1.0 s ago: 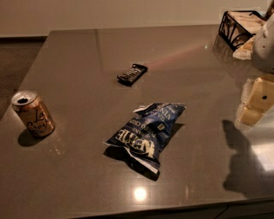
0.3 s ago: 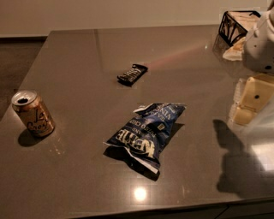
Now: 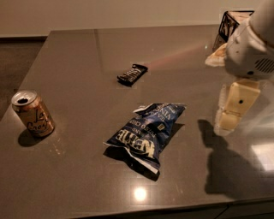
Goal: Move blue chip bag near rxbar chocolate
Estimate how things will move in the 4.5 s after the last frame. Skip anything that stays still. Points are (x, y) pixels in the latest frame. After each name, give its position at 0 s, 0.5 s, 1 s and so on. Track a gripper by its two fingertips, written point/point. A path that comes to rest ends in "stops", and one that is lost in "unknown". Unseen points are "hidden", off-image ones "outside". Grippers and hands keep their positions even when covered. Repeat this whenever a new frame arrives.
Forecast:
blue chip bag: (147, 133) (147, 133) (147, 133) (147, 135) (145, 140) (141, 130) (140, 109) (144, 92) (149, 76) (152, 74)
robot gripper: (206, 63)/(221, 133) (181, 76)/(199, 146) (163, 86)/(183, 153) (153, 97)/(170, 153) (148, 115)/(158, 143) (150, 119)/(154, 128) (149, 101)/(152, 108) (152, 85)/(154, 91) (155, 69)/(156, 75) (159, 67)/(160, 73)

